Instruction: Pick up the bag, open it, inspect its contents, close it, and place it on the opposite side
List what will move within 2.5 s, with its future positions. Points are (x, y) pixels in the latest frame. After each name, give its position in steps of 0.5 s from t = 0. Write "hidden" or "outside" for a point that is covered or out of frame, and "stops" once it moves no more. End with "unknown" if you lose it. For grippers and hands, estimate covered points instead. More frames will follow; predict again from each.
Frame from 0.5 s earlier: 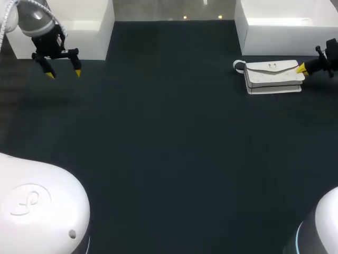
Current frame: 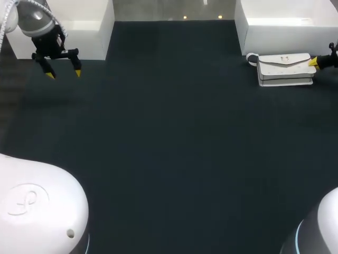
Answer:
robot's right gripper: (312, 65) (314, 61) (316, 60) (317, 60) (327, 57) (328, 54)

